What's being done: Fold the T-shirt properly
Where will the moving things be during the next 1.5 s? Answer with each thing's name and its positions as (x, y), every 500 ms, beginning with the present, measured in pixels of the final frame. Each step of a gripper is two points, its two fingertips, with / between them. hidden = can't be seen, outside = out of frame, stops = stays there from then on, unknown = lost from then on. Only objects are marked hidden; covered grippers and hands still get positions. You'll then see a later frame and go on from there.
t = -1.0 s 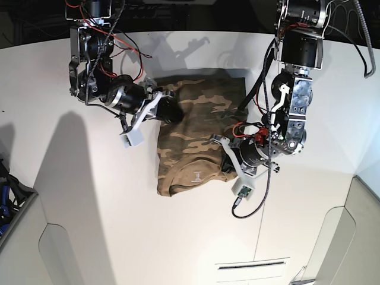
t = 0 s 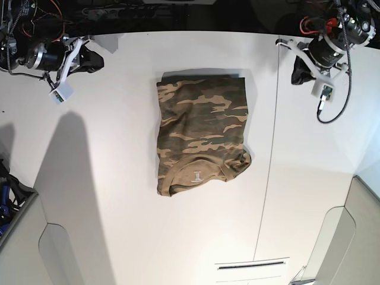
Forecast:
robot's left gripper: (287, 84)/(286, 84) (286, 9)/(285, 8) outside outside
robot's right gripper: (100, 67)/(99, 68) (98, 4)/(98, 4) outside outside

